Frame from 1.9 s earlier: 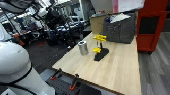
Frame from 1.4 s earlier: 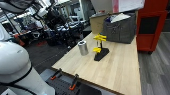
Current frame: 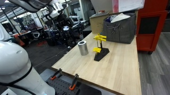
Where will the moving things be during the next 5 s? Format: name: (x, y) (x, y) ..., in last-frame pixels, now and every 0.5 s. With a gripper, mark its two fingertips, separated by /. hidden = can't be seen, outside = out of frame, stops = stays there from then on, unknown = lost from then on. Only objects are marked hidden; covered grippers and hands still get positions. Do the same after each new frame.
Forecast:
long yellow T-handle hex key: (97, 43) (97, 43) (97, 43) (97, 43) (97, 43) (97, 43) (97, 43) (97, 43) (97, 43) (96, 42) (96, 37)
gripper: (73, 31)/(65, 34) (78, 34)/(71, 35) (81, 38)/(75, 37) (81, 38)/(76, 36) (83, 37)/(78, 36) (89, 39)/(86, 36) (95, 40)/(94, 37) (95, 40)/(96, 37) (95, 41)/(96, 40) (95, 39)/(95, 39) (95, 34)/(95, 34)

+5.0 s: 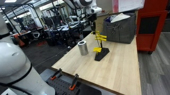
long yellow T-handle hex key: (96, 37) (91, 33) (86, 30) (82, 26) (78, 26) (76, 30) (78, 35) (79, 38) (79, 39) (79, 40) (80, 42)
gripper: (95, 34)/(95, 34) (90, 30)/(90, 29) (83, 26)/(83, 26) (81, 22)/(80, 22) (76, 22)/(75, 22) (75, 27)/(75, 27) (77, 31)/(77, 31) (78, 35)/(77, 35) (77, 35)/(76, 35) (78, 36)/(77, 36) (78, 37)/(77, 37)

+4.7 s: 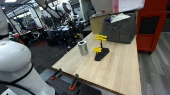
long yellow T-handle hex key: (79, 40) (80, 43) stops
gripper: (78, 37)/(77, 37) (78, 36)/(76, 37) (79, 34)/(76, 34) (82, 32)/(80, 30) (88, 37)/(87, 34) (89, 42)/(90, 39) (90, 46)/(92, 43) (91, 48)/(93, 45) (92, 48)/(94, 45) (93, 48)/(94, 45) (96, 48)/(98, 45)

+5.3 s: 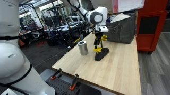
short yellow T-handle hex key: (98, 50) (98, 50) (98, 50) (98, 50) (98, 50) (98, 50) (99, 48) (99, 43) (96, 39) (90, 36) (86, 35)
gripper: (96, 48)/(98, 45) (96, 49)/(98, 47) (97, 49)/(98, 48) (97, 49)/(98, 48) (97, 49)/(98, 48) (98, 48)/(98, 48) (98, 46)/(99, 45) (99, 41)/(99, 40) (95, 36)/(95, 36) (90, 33)/(90, 33) (85, 33)/(84, 33)

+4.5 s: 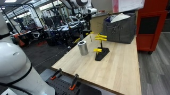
short yellow T-handle hex key: (90, 35) (86, 35) (81, 36) (80, 37) (81, 41) (82, 45) stops
gripper: (89, 33)/(89, 33) (84, 33)/(84, 33) (81, 33)/(80, 33) (80, 35)/(79, 35) (82, 38)/(81, 38) (83, 42)/(82, 41) (86, 41)/(82, 40) (92, 41)/(88, 39) (93, 46)/(92, 43) (95, 50)/(96, 47) (97, 52)/(99, 49)

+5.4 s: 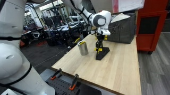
short yellow T-handle hex key: (99, 51) (99, 50) (99, 50) (99, 50) (98, 46) (97, 43) (94, 38) (90, 33) (87, 33) (83, 35) (81, 37)
gripper: (97, 51)/(98, 50) (97, 50)/(98, 49) (97, 49)/(98, 48) (98, 48)/(98, 48) (98, 45)/(99, 44) (97, 41)/(98, 40) (93, 34)/(93, 34) (89, 30)/(89, 30) (86, 31)/(85, 30) (82, 33)/(82, 33) (80, 35)/(79, 35)

